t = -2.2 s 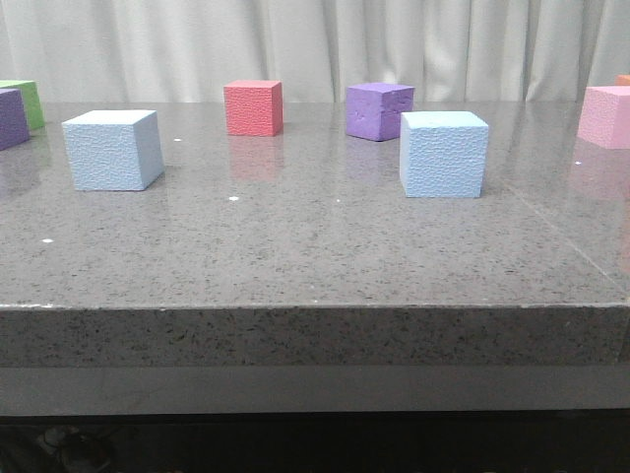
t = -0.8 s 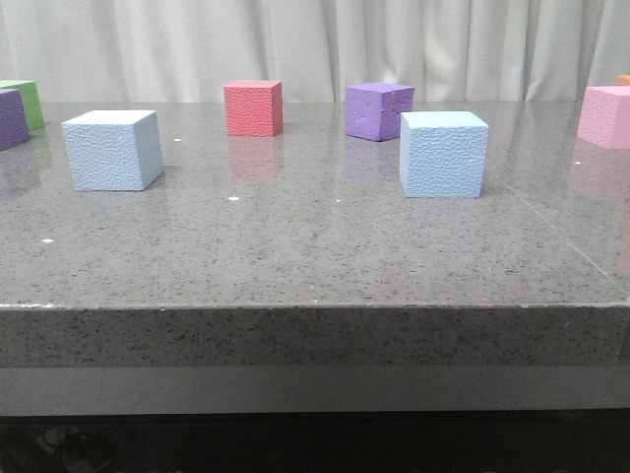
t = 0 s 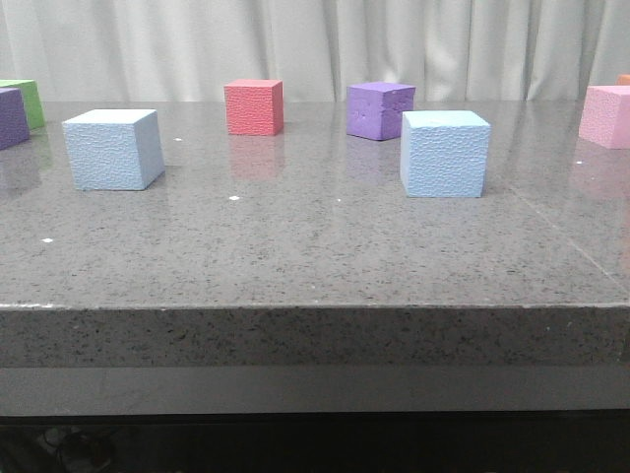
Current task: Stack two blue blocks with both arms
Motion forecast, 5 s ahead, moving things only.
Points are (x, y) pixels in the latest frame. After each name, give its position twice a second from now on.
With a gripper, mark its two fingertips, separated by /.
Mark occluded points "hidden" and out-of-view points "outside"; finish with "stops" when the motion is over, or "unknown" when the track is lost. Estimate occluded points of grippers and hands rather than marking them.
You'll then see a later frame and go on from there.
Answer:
light blue foam block: (443, 154) (443, 154) (443, 154) (432, 151) (375, 140) (319, 128) (301, 151) stops
right gripper: outside outside (480, 77)/(580, 75) (399, 115)/(495, 110) (338, 125)/(428, 116) (277, 134)/(360, 122) (252, 148)/(343, 141) outside outside outside outside

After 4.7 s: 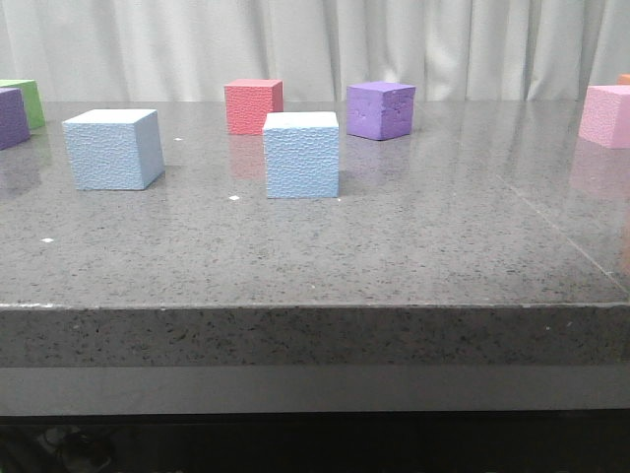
light blue foam block: (113, 150) (113, 150) (113, 150) (113, 150) (118, 149) (114, 87) (201, 25) (238, 38) (275, 52) (298, 70) (298, 84)
left gripper: outside outside outside (69, 130)/(175, 133) (77, 151)/(163, 161) (69, 86)/(164, 104) (173, 24)/(237, 40) (221, 46)/(269, 59) (269, 68)/(300, 79) (298, 85)/(319, 93) (298, 76)/(318, 85)

